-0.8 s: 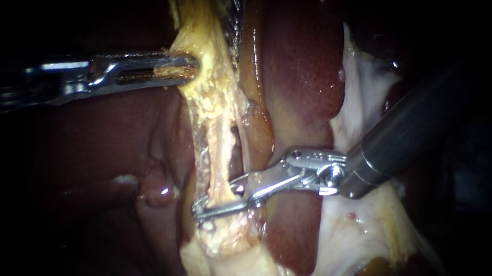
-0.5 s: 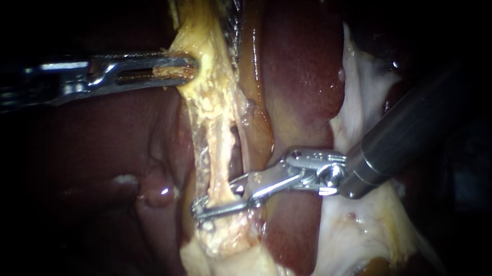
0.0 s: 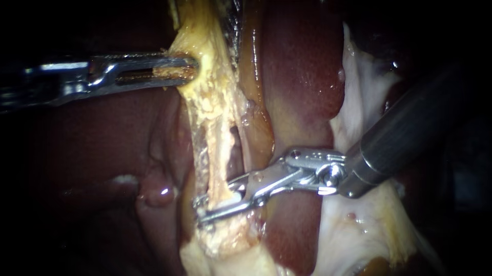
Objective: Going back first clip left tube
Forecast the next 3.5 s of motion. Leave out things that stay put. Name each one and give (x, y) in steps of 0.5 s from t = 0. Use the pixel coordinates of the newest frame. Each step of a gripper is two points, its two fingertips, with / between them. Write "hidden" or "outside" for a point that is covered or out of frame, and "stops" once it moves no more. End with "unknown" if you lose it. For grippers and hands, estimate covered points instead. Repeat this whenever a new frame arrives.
left gripper: (196, 62)/(194, 75) (194, 62)/(192, 75) (192, 63)/(190, 76) (190, 63)/(188, 76) (188, 63)/(186, 76) (187, 64)/(185, 77) (189, 65)/(188, 78) (205, 68)/(203, 81)
right gripper: (194, 202)/(199, 220) (201, 187)/(209, 222) (213, 190)/(223, 230) (225, 181)/(238, 221) (273, 156)/(286, 203) (301, 132)/(312, 186) (296, 123)/(304, 178) (292, 124)/(299, 178)

